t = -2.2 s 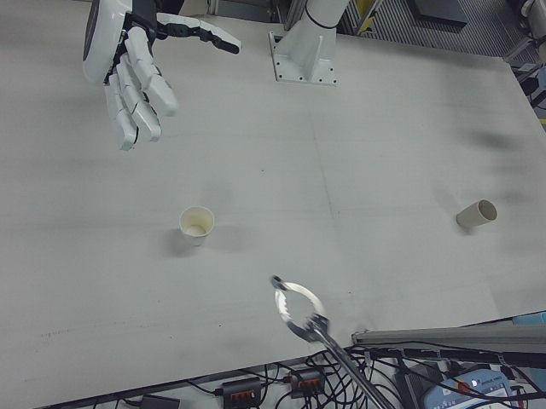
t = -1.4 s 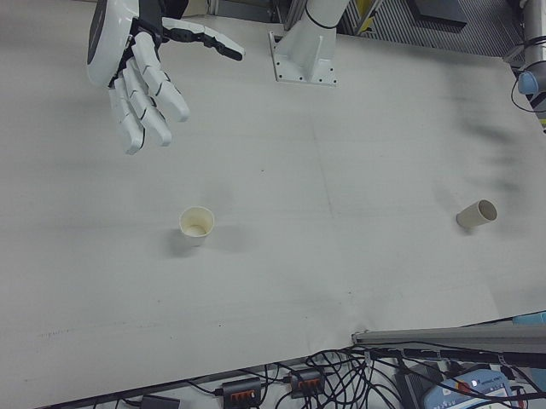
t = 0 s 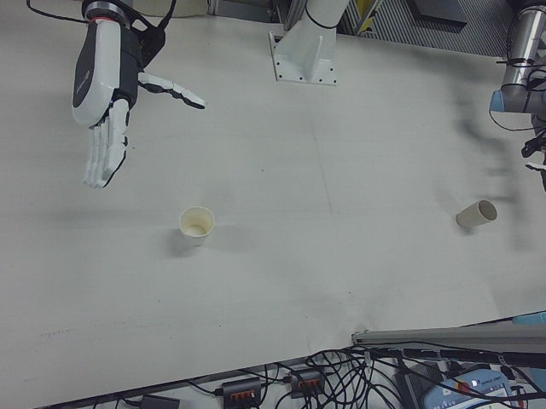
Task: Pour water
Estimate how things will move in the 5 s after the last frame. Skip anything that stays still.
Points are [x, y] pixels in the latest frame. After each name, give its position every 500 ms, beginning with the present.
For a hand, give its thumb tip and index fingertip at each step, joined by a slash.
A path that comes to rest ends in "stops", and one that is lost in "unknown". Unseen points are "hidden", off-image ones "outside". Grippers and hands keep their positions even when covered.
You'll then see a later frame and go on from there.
left robot hand: [205, 107]/[103, 186] [199, 113]/[102, 186] [192, 119]/[100, 186] [189, 120]/[89, 190] [186, 121]/[78, 194] [183, 121]/[73, 196] [183, 120]/[78, 192] [183, 120]/[84, 188] [183, 121]/[85, 189] [181, 125]/[84, 192] [179, 142]/[87, 212]
right robot hand: [525, 165]/[544, 216] [506, 175]/[539, 229] [487, 184]/[531, 242] [477, 187]/[518, 243] [468, 189]/[504, 243] [462, 193]/[493, 241] [462, 198]/[486, 235] [463, 203]/[480, 228] [464, 205]/[477, 224] [466, 204]/[478, 222] [469, 201]/[481, 219]

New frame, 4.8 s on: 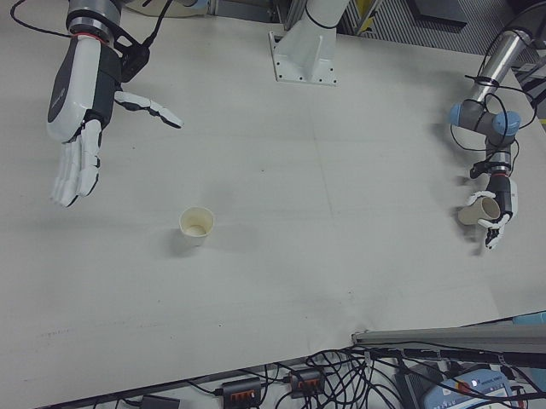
beige paper cup: [479, 211] [483, 206] [487, 200] [488, 199] [488, 198] [489, 196] stops
left robot hand: [181, 127]/[84, 194] [176, 157]/[91, 229] [172, 187]/[98, 265] [183, 187]/[122, 260] [190, 186]/[134, 254] [182, 188]/[112, 253] [181, 190]/[109, 249] [190, 193]/[131, 240] [199, 199]/[148, 242] [204, 204]/[158, 250] [207, 206]/[161, 254]
right robot hand: [467, 204]/[479, 222] [471, 198]/[483, 217] [475, 192]/[488, 212] [476, 191]/[488, 210] [477, 189]/[489, 209] [479, 188]/[490, 207] stops

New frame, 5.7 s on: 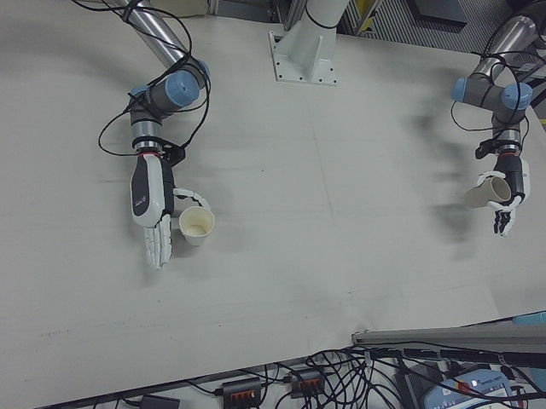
white paper cup stack: [197, 226] [198, 225] [200, 225] [200, 223] [199, 219] [198, 215] [204, 210] [214, 205] [248, 183] [300, 150] [339, 122]
beige paper cup: [487, 193] [487, 192] [487, 192] [487, 192] [487, 192] [487, 192] [476, 190] [460, 186] [432, 176] [396, 162] [367, 149]
left robot hand: [210, 210]/[165, 261] [214, 211]/[172, 262] [217, 212]/[179, 264] [218, 211]/[185, 260] [216, 209]/[191, 248] [214, 207]/[196, 236] [222, 204]/[205, 229] [236, 201]/[216, 224] [266, 179]/[254, 203] [307, 144]/[312, 171] [340, 113]/[357, 143]
right robot hand: [478, 184]/[488, 204] [478, 184]/[488, 203] [478, 183]/[488, 202] [478, 183]/[488, 202] [478, 183]/[488, 202] [478, 183]/[488, 202] [467, 180]/[476, 200] [450, 176]/[459, 196] [422, 165]/[429, 185] [385, 149]/[390, 169] [356, 136]/[359, 155]

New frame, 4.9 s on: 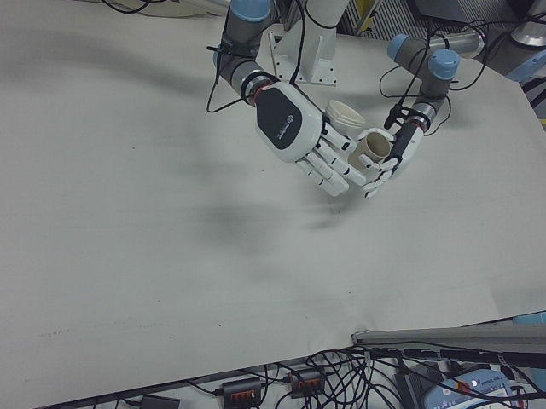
white paper cup stack: [339, 125] [340, 112] [341, 103] [343, 100] [345, 98] [335, 102] [307, 134] [219, 265] [166, 357] [178, 376] [190, 395]
beige paper cup: [369, 151] [362, 143] [356, 138] [354, 136] [351, 135] [356, 139] [368, 146] [401, 163] [434, 180] [468, 194] [501, 208]
left robot hand: [338, 118]/[354, 147] [345, 102]/[364, 129] [351, 90]/[372, 113] [357, 85]/[380, 102] [363, 79]/[388, 91] [356, 78]/[378, 96] [335, 88]/[349, 114] [268, 135]/[262, 174] [223, 165]/[204, 210] [223, 163]/[204, 205] [222, 160]/[203, 200]
right robot hand: [358, 138]/[361, 158] [351, 130]/[353, 149] [346, 124]/[347, 143] [344, 123]/[344, 142] [342, 122]/[341, 140] [346, 125]/[346, 143] [358, 132]/[359, 150] [390, 151]/[394, 170] [422, 169]/[430, 188] [456, 186]/[467, 204] [489, 202]/[503, 219]

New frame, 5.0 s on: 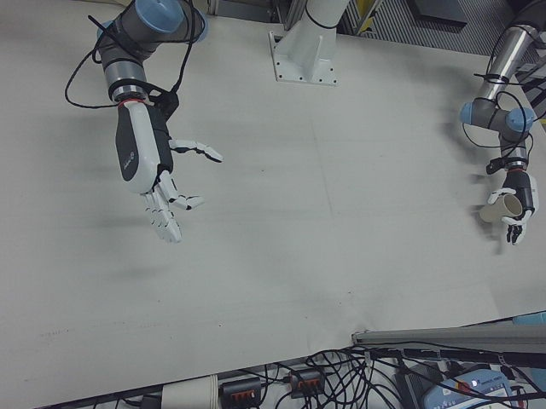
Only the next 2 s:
left robot hand: [222, 160]/[203, 200] [225, 158]/[205, 198] [228, 156]/[208, 195] [231, 154]/[213, 193] [234, 153]/[218, 190]
right robot hand: [489, 202]/[502, 219] [492, 200]/[506, 217] [495, 199]/[509, 215] [496, 191]/[521, 224] [496, 182]/[534, 233]

